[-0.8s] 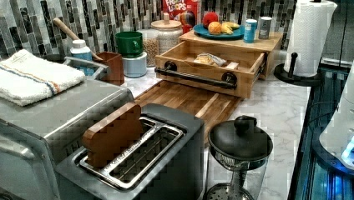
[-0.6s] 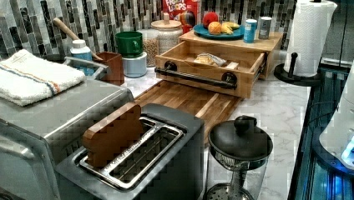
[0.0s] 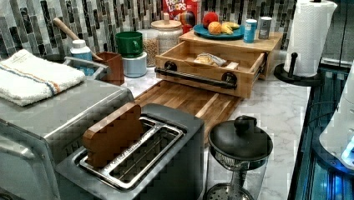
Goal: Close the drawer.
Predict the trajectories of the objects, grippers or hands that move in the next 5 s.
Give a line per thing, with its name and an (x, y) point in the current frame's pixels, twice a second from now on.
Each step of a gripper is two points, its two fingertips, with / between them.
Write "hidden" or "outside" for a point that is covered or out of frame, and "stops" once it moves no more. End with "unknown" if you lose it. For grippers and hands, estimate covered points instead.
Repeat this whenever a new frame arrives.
wooden drawer with black handle: (209, 67) (209, 67) (209, 67) (209, 67) (209, 67) (209, 67) (209, 67) (213, 64) (216, 61) (221, 56) (225, 52)
black robot gripper: outside outside outside outside (153, 80)/(156, 79) (166, 88)/(169, 87) (175, 83)/(177, 82) (182, 76)/(184, 75) (186, 74)/(188, 73) (194, 69)/(196, 68) (202, 61)/(205, 60)

